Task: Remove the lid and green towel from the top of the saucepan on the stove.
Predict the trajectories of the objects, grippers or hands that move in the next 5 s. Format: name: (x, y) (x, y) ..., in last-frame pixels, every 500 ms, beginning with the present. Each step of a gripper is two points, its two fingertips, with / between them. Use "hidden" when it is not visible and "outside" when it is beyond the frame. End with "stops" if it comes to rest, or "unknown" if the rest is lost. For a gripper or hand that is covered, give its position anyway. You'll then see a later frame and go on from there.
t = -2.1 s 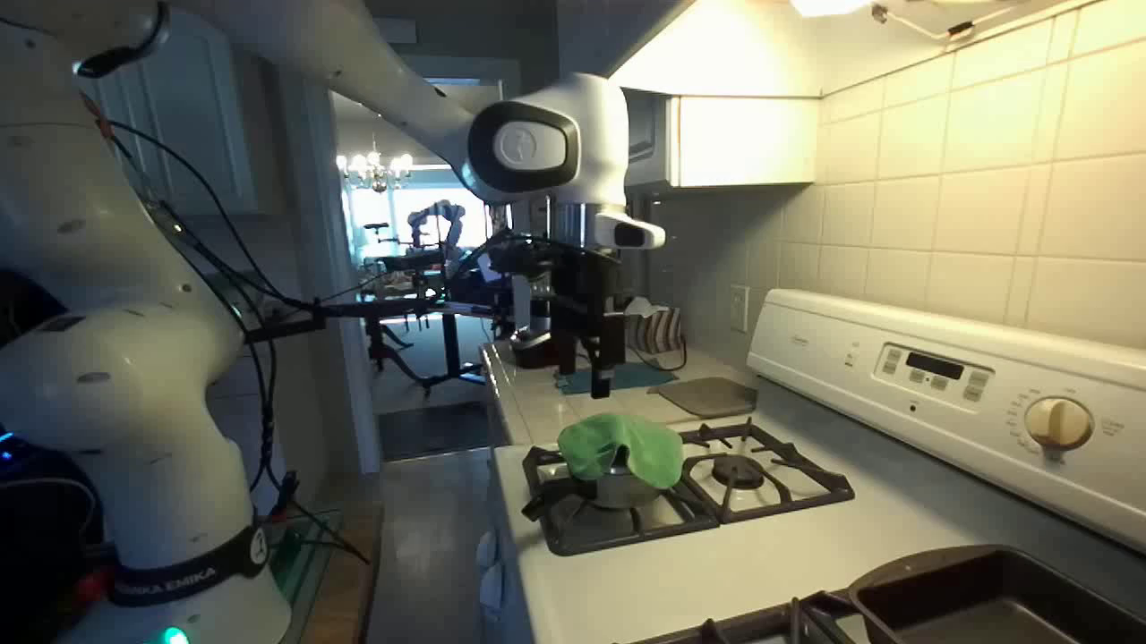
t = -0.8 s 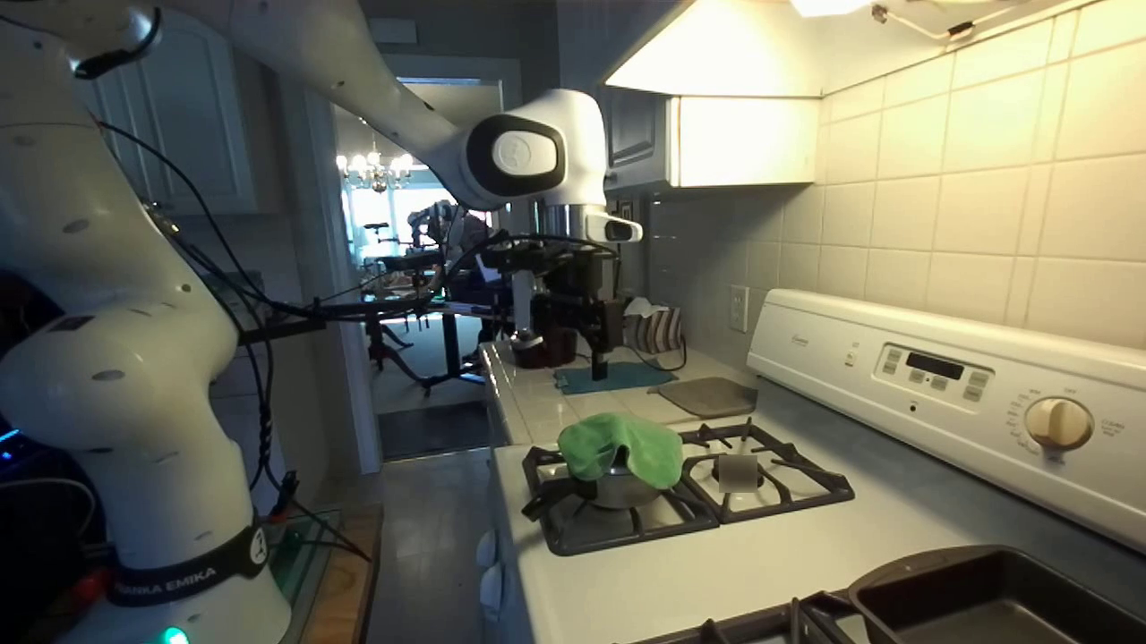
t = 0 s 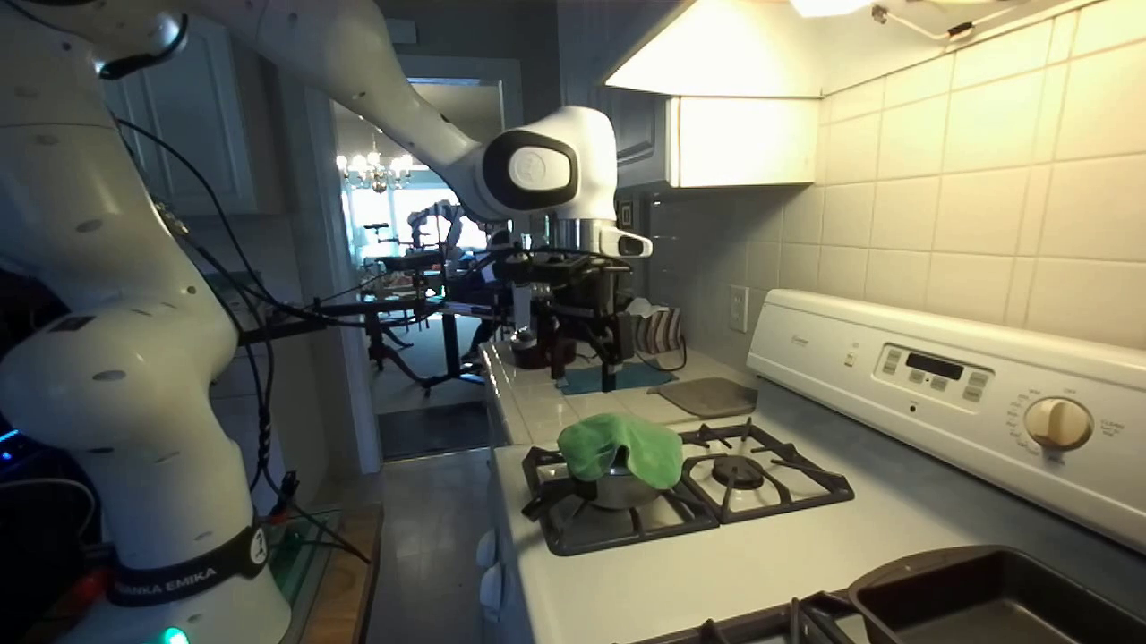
gripper: (609, 391)/(562, 379) (612, 391)/(564, 380) (614, 385)/(563, 376) (605, 383)/(553, 376) (601, 392)/(551, 385) (611, 390)/(561, 383) (621, 404)/(571, 396) (622, 419)/(573, 409) (628, 424)/(579, 414) (638, 426)/(588, 417) (636, 432)/(602, 427)

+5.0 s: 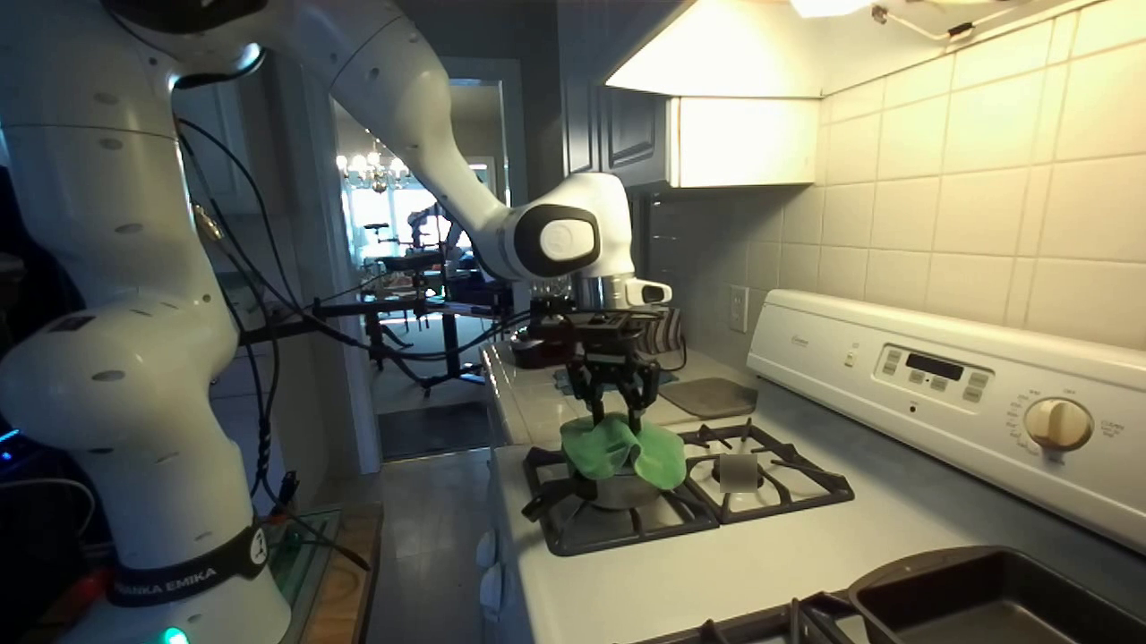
green towel: (623, 449) (623, 447) (623, 443) (625, 434) (627, 420) (619, 391) (612, 377) (607, 375) (601, 382) (583, 389) (577, 398)
glass saucepan lid: (618, 449) (618, 448) (618, 446) (619, 440) (621, 427) (612, 400) (605, 387) (600, 385) (594, 393) (576, 400) (569, 409)
gripper: (636, 432)/(602, 427) (628, 434)/(613, 432) (628, 432)/(612, 430) (629, 421)/(614, 420) (631, 409)/(616, 408) (622, 382)/(607, 384) (614, 364)/(600, 367) (609, 368)/(596, 372) (604, 377)/(591, 380) (587, 385)/(575, 388) (581, 393)/(569, 395)

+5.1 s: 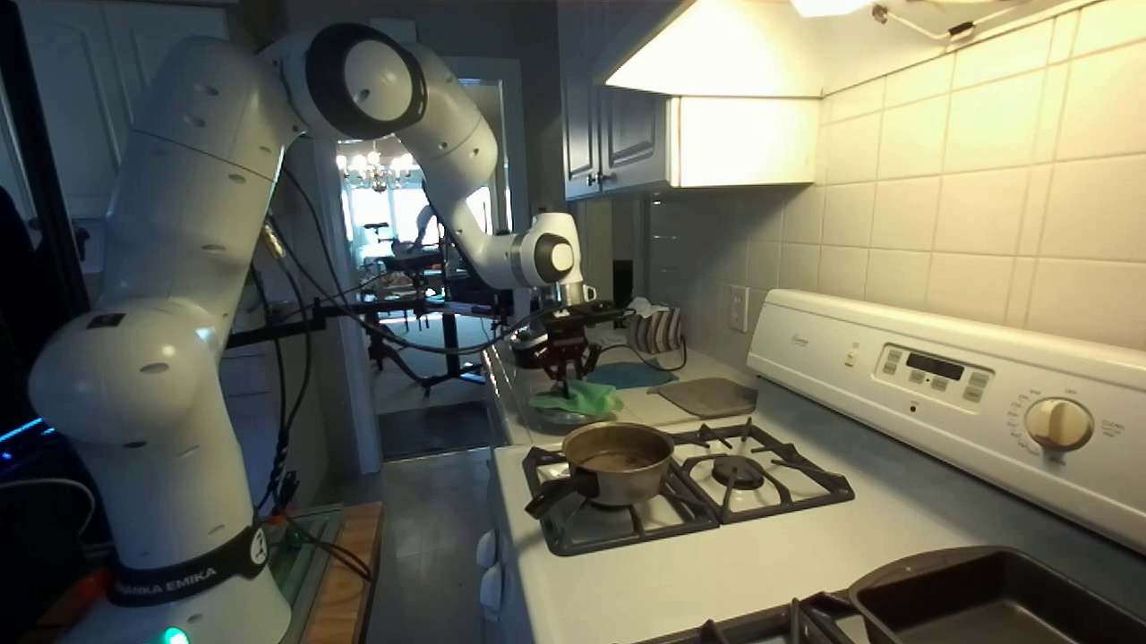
gripper: (581, 393)/(569, 396) (578, 396)/(566, 398) (576, 397)/(564, 399) (577, 395)/(566, 397) (585, 394)/(574, 396) (595, 393)/(584, 397) (606, 390)/(580, 399) (613, 376)/(576, 389) (624, 362)/(581, 369) (648, 347)/(603, 348) (670, 360)/(627, 355)

